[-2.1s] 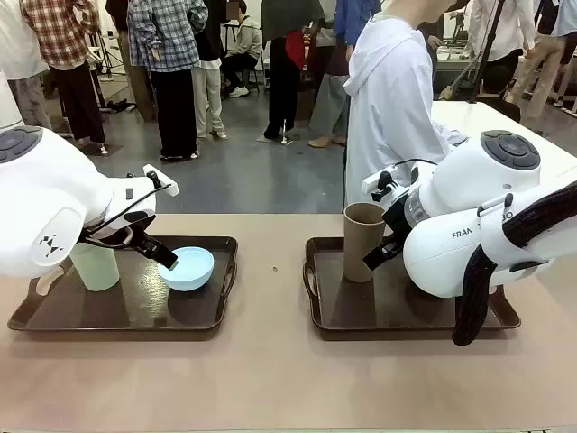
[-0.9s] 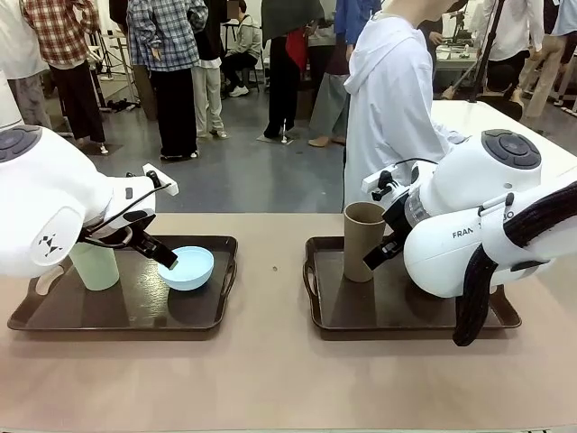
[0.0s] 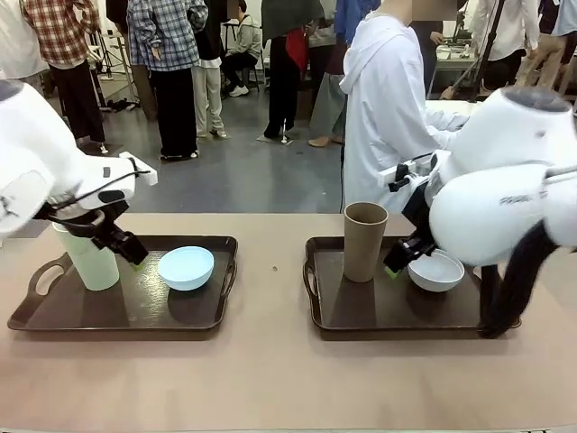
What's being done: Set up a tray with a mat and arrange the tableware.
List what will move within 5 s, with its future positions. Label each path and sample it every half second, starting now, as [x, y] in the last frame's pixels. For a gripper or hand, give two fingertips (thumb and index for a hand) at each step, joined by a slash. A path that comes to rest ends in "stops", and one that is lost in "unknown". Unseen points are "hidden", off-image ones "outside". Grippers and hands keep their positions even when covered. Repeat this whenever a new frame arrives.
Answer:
teal cloth mat: hidden [487, 105] [477, 127] [447, 146] [377, 156] [308, 161] [243, 165] [189, 173] [165, 187] [156, 191] [152, 195]
hand on the left: outside [503, 108]/[508, 114] [479, 129]/[482, 135] [432, 139]/[434, 145] [353, 145]/[351, 152] [286, 146]/[279, 150] [227, 146]/[217, 145] [179, 151]/[168, 149] [151, 164]/[139, 163] [132, 170]/[118, 170] [122, 174]/[107, 176]
hand on the right: outside [481, 90]/[484, 95] [473, 111]/[478, 115] [449, 130]/[456, 132] [388, 138]/[396, 141] [324, 145]/[332, 151] [262, 153]/[270, 162] [209, 165]/[218, 175] [190, 177]/[201, 186] [187, 174]/[200, 182] [185, 175]/[198, 182]
robot's left gripper: [139, 267]/[105, 246] [96, 278]/[60, 258] [97, 276]/[67, 259] [57, 221]/[59, 237] [2, 183]/[8, 218] outside stops
robot's right gripper: [426, 254]/[392, 273] [471, 258]/[433, 280] [472, 260]/[435, 273] [515, 241]/[499, 217] [555, 241]/[548, 202] outside stops

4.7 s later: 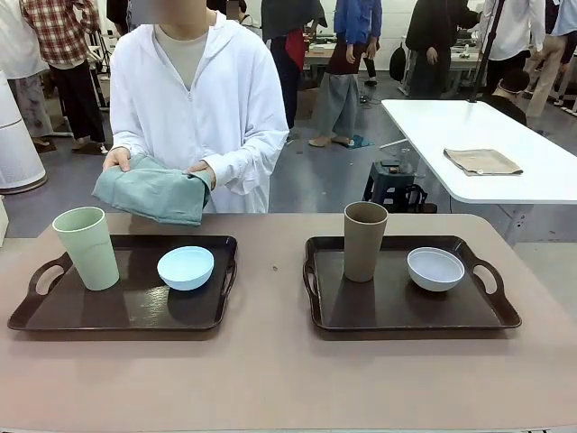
teal cloth mat: [153, 190] [151, 199] [150, 200] [154, 194] [160, 188] [163, 182] [159, 174] [167, 172] [172, 169] [176, 169] [178, 171]
hand on the left: [125, 170]/[111, 171] [120, 177]/[104, 180] [117, 179]/[101, 182] [122, 173]/[107, 177] [132, 160]/[117, 165] [141, 144]/[127, 149] [145, 131]/[131, 135] [159, 127]/[147, 133] [171, 122]/[160, 130] [175, 123]/[163, 130] [177, 128]/[165, 135]
hand on the right: [187, 170]/[199, 179] [183, 178]/[197, 185] [180, 180]/[195, 185] [184, 173]/[198, 179] [190, 171]/[203, 178] [195, 176]/[206, 183] [195, 171]/[200, 180] [178, 131]/[173, 133] [177, 126]/[169, 130] [185, 126]/[171, 139] [183, 125]/[172, 143]
robot's left gripper: outside outside outside outside outside outside outside [24, 199]/[25, 187] [24, 201]/[24, 190] [31, 199]/[47, 178] [32, 191]/[64, 171]
robot's right gripper: outside outside outside outside outside [574, 234]/[568, 194] [489, 203]/[463, 170] [422, 188]/[384, 162] [422, 186]/[384, 159] [349, 208]/[307, 192] [302, 221]/[258, 215]

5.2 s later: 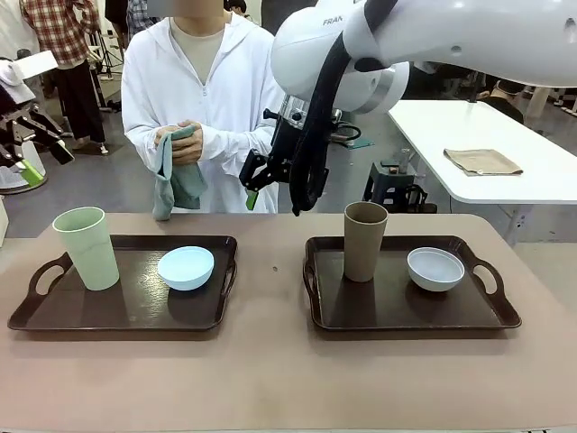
teal cloth mat: [178, 172] [185, 168] [180, 168] [172, 165] [179, 155] [180, 150] [175, 144] [169, 152] [175, 161] [171, 153] [182, 162]
hand on the left: [179, 129]/[166, 135] [171, 128]/[164, 133] [149, 126]/[139, 130] [117, 118]/[110, 123] [101, 110]/[102, 115] [98, 103]/[102, 109] [105, 84]/[110, 89] [131, 73]/[136, 79] [169, 95]/[164, 102] [160, 116]/[165, 123] [158, 117]/[154, 125]
hand on the right: [179, 124]/[171, 143] [197, 123]/[179, 137] [204, 129]/[192, 139] [227, 135]/[222, 143] [251, 140]/[244, 147] [256, 140]/[249, 147] [250, 160]/[241, 169] [214, 154]/[206, 162] [172, 111]/[167, 120] [179, 115]/[175, 124] [175, 119]/[178, 127]
robot's left gripper: [39, 183]/[69, 164] [38, 185]/[69, 166] [16, 191]/[50, 169] [24, 212]/[53, 189] [17, 230]/[47, 207] [14, 235]/[46, 212] [24, 237]/[50, 213] [39, 246]/[61, 221] [47, 259]/[71, 234] [52, 262]/[78, 238] [62, 266]/[88, 242]
robot's right gripper: [294, 214]/[251, 208] [295, 216]/[252, 210] [275, 224]/[230, 225] [245, 231]/[201, 236] [236, 243]/[193, 250] [237, 239]/[193, 245] [233, 240]/[190, 245] [235, 253]/[192, 257] [232, 256]/[189, 259] [227, 263]/[184, 265] [229, 260]/[187, 262]

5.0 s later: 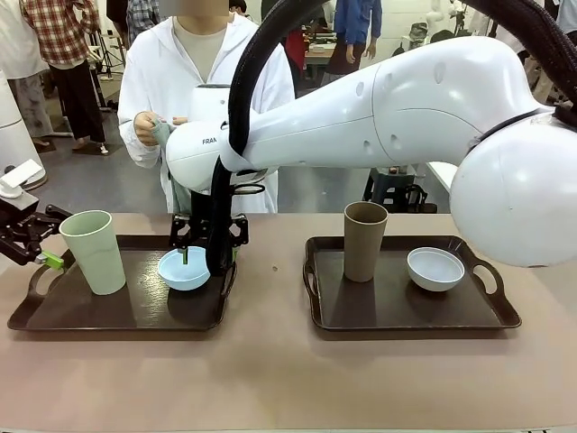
light green cup: [96, 252] [96, 253] [97, 253] [98, 254] [100, 253] [100, 253] [104, 251] [104, 251] [104, 249] [49, 198] [23, 149]
light blue bowl: [186, 268] [186, 268] [186, 268] [186, 268] [186, 268] [186, 268] [185, 268] [178, 269] [176, 266] [167, 231] [155, 195]
teal cloth mat: [182, 162] [184, 160] [186, 158] [188, 156] [191, 164] [185, 167] [188, 168] [180, 160] [180, 155] [169, 130] [162, 144]
hand on the left: [158, 117]/[154, 125] [164, 121]/[159, 128] [170, 124]/[164, 131] [176, 127]/[169, 134] [173, 136]/[168, 143] [166, 121]/[160, 127] [138, 115]/[140, 121] [98, 104]/[104, 110] [91, 89]/[98, 95] [82, 41]/[87, 48] [56, 63]/[65, 71]
hand on the right: [175, 119]/[178, 127] outside outside outside outside outside outside [254, 117]/[249, 122] [255, 106]/[248, 109] [256, 85]/[249, 90] [248, 87]/[241, 93]
robot's left gripper: [62, 266]/[88, 242] [66, 270]/[93, 247] [74, 277]/[99, 254] [82, 271]/[106, 248] [91, 274]/[115, 251] [96, 277]/[118, 255] [101, 276]/[121, 256] [114, 269]/[117, 266] [102, 274]/[119, 256] [51, 234]/[77, 212] [17, 184]/[49, 160]
robot's right gripper: [229, 260]/[187, 262] [227, 258]/[185, 258] [229, 260]/[187, 260] [228, 261]/[187, 260] [227, 260]/[186, 259] [225, 261]/[186, 259] [218, 263]/[190, 262] [207, 265]/[200, 265] [204, 266]/[202, 266] [203, 230]/[201, 230] [195, 192]/[192, 192]

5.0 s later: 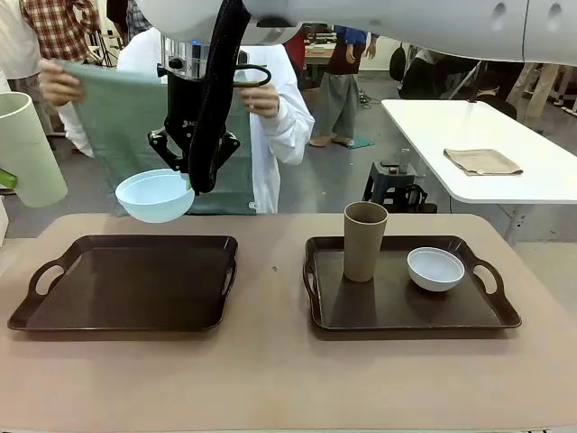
light green cup: [23, 149] [23, 152] [24, 155] [24, 155] [24, 155] [24, 155] [24, 155] [44, 168] [68, 185] [90, 204] [99, 214]
light blue bowl: [155, 195] [155, 195] [155, 196] [155, 196] [155, 196] [155, 196] [155, 196] [166, 207] [179, 221] [181, 230] [186, 241]
teal cloth mat: [162, 144] [142, 191] [121, 237] [122, 277] [124, 294] stops
hand on the left: [56, 63]/[65, 71] [35, 142]/[38, 152] [13, 221]/[12, 234] [18, 286]/[7, 304] [45, 254]/[35, 266] [86, 233]/[73, 238] [149, 206]/[142, 212] outside outside outside outside
hand on the right: [248, 87]/[241, 93] [235, 158]/[227, 168] [222, 228]/[214, 242] [206, 283]/[214, 299] [232, 250]/[235, 263] [236, 231]/[241, 240] [253, 211]/[255, 217] outside outside outside outside
robot's left gripper: [17, 184]/[49, 160] [19, 189]/[51, 166] [19, 189]/[51, 166] [19, 189]/[51, 166] [19, 189]/[51, 166] [19, 189]/[51, 166] [19, 189]/[51, 166] [20, 190]/[52, 167] [61, 214]/[88, 191] [99, 240]/[121, 219] [98, 241]/[121, 220]
robot's right gripper: [195, 192]/[192, 192] [195, 193]/[192, 193] [195, 193]/[192, 193] [195, 193]/[192, 193] [195, 193]/[192, 193] [195, 193]/[192, 193] [195, 193]/[192, 193] [195, 194]/[193, 194] [212, 216]/[210, 216] [211, 229]/[209, 230] [214, 234]/[212, 234]

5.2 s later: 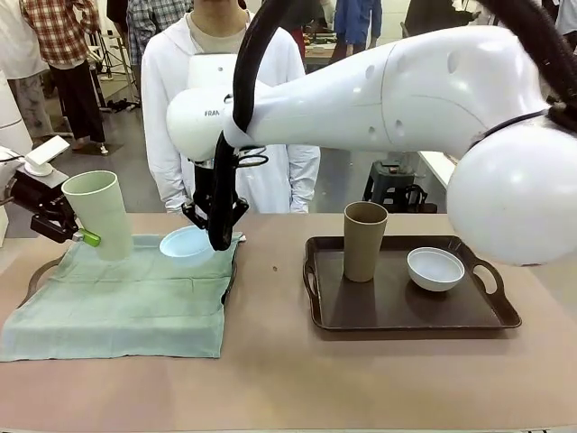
light green cup: [100, 215] [107, 229] [114, 237] [119, 241] stops
light blue bowl: [188, 246] [184, 257] stops
beige cloth mat: [482, 162] hidden hidden hidden hidden hidden hidden [481, 163] [476, 163] [472, 164] [469, 164]
hand on the left: outside outside outside outside [404, 202]/[405, 209] outside outside [491, 167]/[490, 177] [480, 165]/[481, 174] [469, 163]/[471, 172] [463, 161]/[465, 170]
hand on the right: outside [323, 206]/[324, 214] outside outside outside outside outside [458, 148]/[462, 143] [457, 150]/[464, 147] [457, 151]/[465, 150] [456, 152]/[466, 152]
robot's left gripper: [100, 244]/[122, 223] [106, 258]/[127, 237] [113, 263]/[133, 242] [114, 269]/[137, 245] [111, 266]/[134, 242] [96, 262]/[119, 240] [63, 238]/[79, 216] [60, 212]/[55, 187] [84, 208]/[67, 188] [112, 195]/[86, 179] [104, 197]/[80, 181]
robot's right gripper: [217, 245]/[215, 245] [210, 254]/[209, 254] [209, 258]/[207, 259] [219, 254]/[194, 257] [222, 249]/[190, 253] [226, 236]/[190, 240] [244, 226]/[207, 231] [280, 211]/[239, 213] [312, 219]/[268, 218] [316, 227]/[273, 225] [314, 225]/[270, 223]

